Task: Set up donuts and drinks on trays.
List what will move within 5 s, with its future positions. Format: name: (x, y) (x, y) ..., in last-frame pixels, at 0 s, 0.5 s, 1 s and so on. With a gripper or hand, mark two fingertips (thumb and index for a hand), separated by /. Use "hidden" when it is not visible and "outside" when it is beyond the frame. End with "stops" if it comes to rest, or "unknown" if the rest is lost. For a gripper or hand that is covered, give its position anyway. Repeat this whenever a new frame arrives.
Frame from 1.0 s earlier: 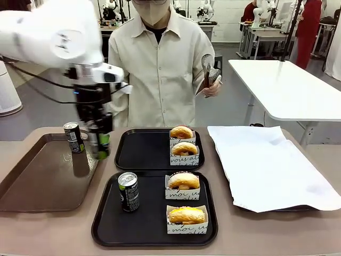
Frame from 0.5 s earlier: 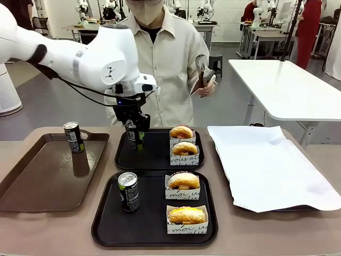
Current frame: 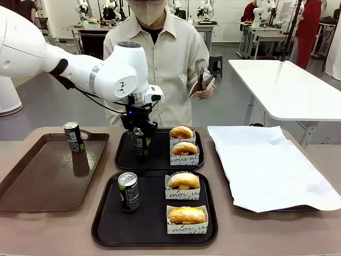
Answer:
metal serving tongs: (202, 78) (208, 79) (209, 81) (210, 82) (210, 83) (209, 84) (206, 84) (203, 85) (199, 87) stops
human hand: (209, 86)/(197, 93) (215, 89)/(202, 94) (216, 89)/(204, 95) (218, 90)/(205, 96) (217, 91)/(205, 97) (216, 92)/(204, 98) (214, 92)/(202, 98) (211, 93)/(199, 99) (208, 94)/(195, 100) stops
robot's left gripper: (148, 144)/(136, 139) (149, 144)/(132, 138) (148, 134)/(128, 127) (139, 135)/(117, 128) (141, 132)/(120, 125) (126, 126)/(103, 121) (66, 125)/(40, 122) (67, 126)/(41, 123) (60, 124)/(38, 130) (15, 106)/(9, 130) outside

